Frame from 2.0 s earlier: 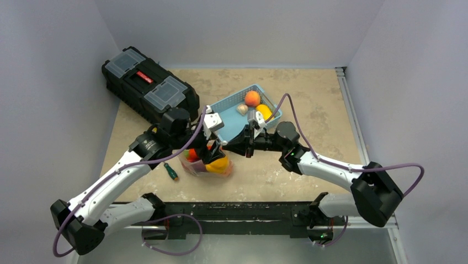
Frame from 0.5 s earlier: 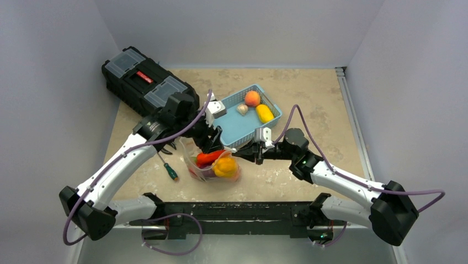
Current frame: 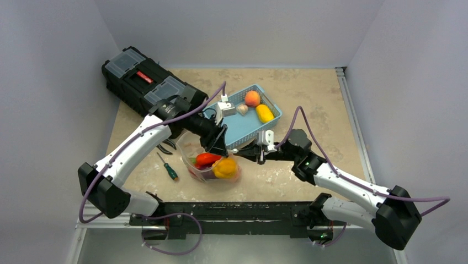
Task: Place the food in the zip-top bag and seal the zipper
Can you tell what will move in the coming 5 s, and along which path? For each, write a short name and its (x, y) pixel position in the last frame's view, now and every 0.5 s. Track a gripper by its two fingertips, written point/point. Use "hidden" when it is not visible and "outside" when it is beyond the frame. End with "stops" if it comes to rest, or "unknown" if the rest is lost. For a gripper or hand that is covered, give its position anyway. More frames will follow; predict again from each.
robot's left gripper: (226, 150)/(228, 156) (218, 153)/(219, 157) (225, 133)/(231, 146) (223, 148)/(225, 154) (222, 148)/(222, 148) (221, 143)/(227, 155) (230, 139)/(234, 147) (231, 140)/(234, 147) (231, 141)/(232, 141) (229, 143)/(230, 144) (229, 143)/(231, 147)
robot's right gripper: (233, 153)/(233, 153) (233, 151)/(233, 151) (232, 150)/(232, 150) (231, 150)/(231, 150) (230, 152)/(230, 148) (228, 149)/(228, 149) (226, 147)/(226, 147) (227, 147)/(227, 147) (228, 145)/(228, 145) (229, 146)/(229, 146) (223, 153)/(223, 153)

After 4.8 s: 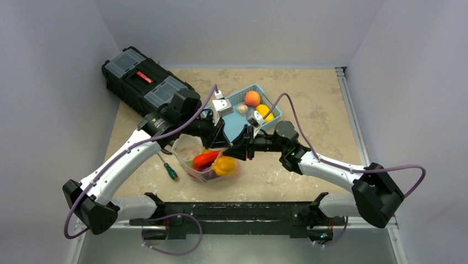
robot's left gripper: (230, 144)/(230, 145) (225, 139)/(231, 151) (221, 150)/(222, 151) stops
robot's right gripper: (223, 153)/(223, 151) (223, 153)/(223, 153) (225, 151)/(225, 151) (223, 145)/(227, 137) (221, 138)/(226, 135) (224, 139)/(226, 138) (223, 139)/(224, 139) (220, 144)/(221, 143) (219, 147)/(224, 142) (222, 147)/(224, 144) (223, 141)/(223, 140)

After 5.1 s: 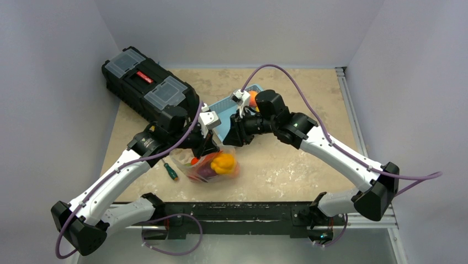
robot's left gripper: (219, 150)/(219, 150) (219, 150)/(219, 150) (218, 151)/(218, 151) (219, 150)/(219, 150) (219, 150)/(219, 150) (217, 145)/(223, 155) (223, 138)/(226, 143) (225, 139)/(226, 142) (223, 137)/(227, 143) (225, 141)/(226, 143) (222, 140)/(222, 141)

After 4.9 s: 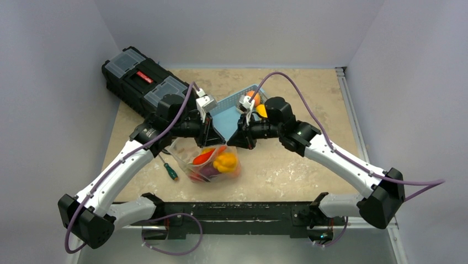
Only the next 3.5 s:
clear zip-top bag of toy food: (208, 160) (210, 161) (217, 160) (229, 155) (267, 146) (309, 136) (314, 139) (316, 140)
robot's left gripper: (225, 141)/(225, 141) (217, 143)/(217, 143) (205, 149)/(205, 149) (194, 152)/(194, 152) (180, 140)/(194, 148) (176, 139)/(190, 147) (165, 137)/(183, 146) (130, 132)/(155, 136)
robot's right gripper: (227, 143)/(227, 143) (232, 137)/(232, 137) (242, 134)/(242, 134) (261, 128)/(261, 128) (284, 129)/(284, 129) (346, 138)/(346, 138) (345, 121)/(362, 137) (327, 94)/(350, 96)

